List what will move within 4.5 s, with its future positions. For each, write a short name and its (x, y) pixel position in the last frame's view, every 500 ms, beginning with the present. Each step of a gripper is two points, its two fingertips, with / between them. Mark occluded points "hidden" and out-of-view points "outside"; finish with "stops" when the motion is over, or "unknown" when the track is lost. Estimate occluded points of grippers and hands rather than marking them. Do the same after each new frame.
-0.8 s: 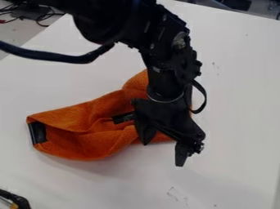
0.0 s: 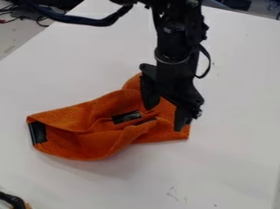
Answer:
orange cloth: (117, 120) (117, 120) (117, 120) (117, 120) (117, 124) (117, 133) (116, 142) (117, 153) (118, 163) (119, 167)
black robot gripper: (148, 110)/(178, 130) (139, 116)/(165, 134) (136, 120)/(155, 133) (142, 121)/(149, 126) (143, 128)/(153, 135) (143, 148)/(161, 160) (143, 167)/(170, 185) (143, 189)/(178, 207) (142, 204)/(179, 207) (148, 207)/(186, 207)

